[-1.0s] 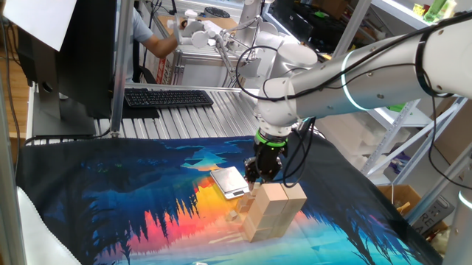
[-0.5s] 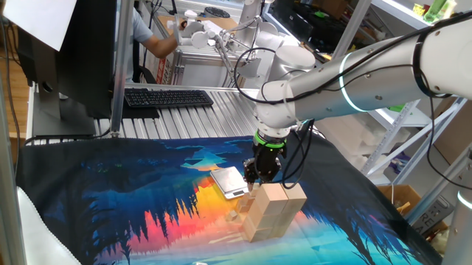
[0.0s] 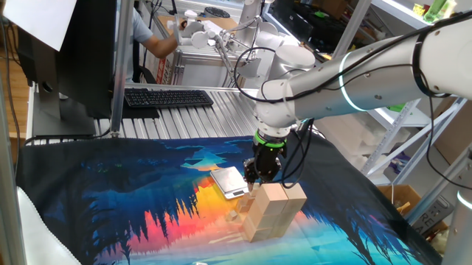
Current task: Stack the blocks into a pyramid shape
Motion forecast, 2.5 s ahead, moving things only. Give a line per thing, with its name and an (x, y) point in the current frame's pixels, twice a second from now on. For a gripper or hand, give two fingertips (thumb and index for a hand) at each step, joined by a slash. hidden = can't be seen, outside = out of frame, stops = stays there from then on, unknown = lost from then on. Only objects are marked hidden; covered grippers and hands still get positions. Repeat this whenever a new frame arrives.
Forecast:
human hand on the right: (181, 21)/(187, 24) (181, 21)/(186, 24) (181, 21)/(186, 24) (181, 18)/(186, 21) (184, 14)/(191, 16) (188, 11)/(195, 13)
gripper: (251, 190)/(259, 189) (251, 191)/(259, 190) (251, 191)/(259, 190) (248, 187)/(263, 186) (251, 167)/(264, 167) (262, 165)/(273, 165)

